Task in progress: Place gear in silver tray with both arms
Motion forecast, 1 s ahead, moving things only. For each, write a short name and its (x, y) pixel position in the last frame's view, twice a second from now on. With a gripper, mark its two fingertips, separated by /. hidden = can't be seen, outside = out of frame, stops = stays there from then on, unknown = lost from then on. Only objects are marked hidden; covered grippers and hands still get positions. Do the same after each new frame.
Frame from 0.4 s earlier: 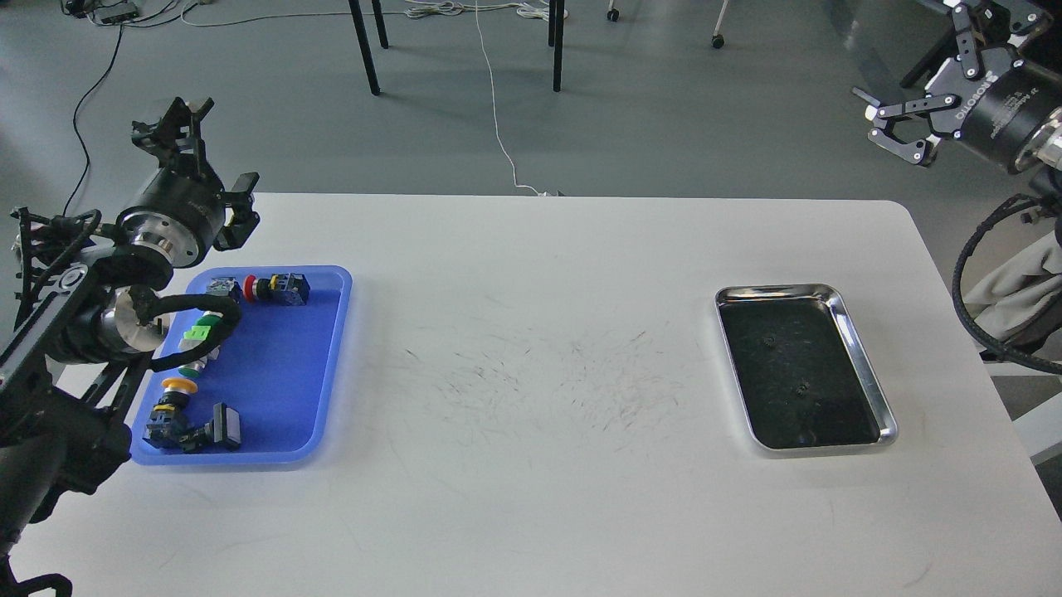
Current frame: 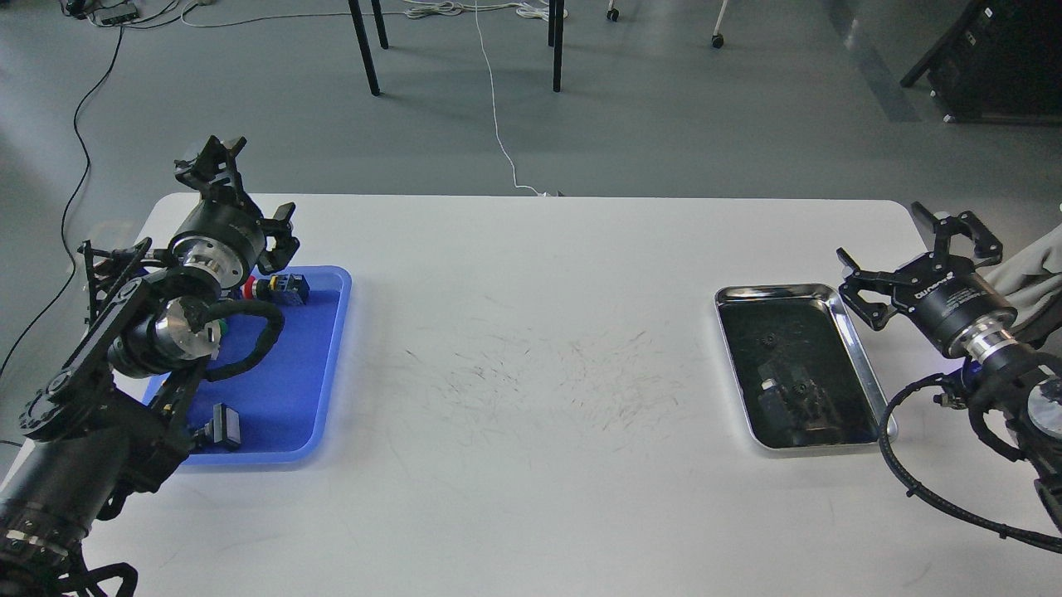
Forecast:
robot's left gripper: (234, 144)/(281, 203) (265, 110)/(321, 166) (245, 114)/(306, 167)
robot's right gripper: (919, 201)/(849, 243) (840, 188)/(781, 240) (812, 140)/(754, 199)

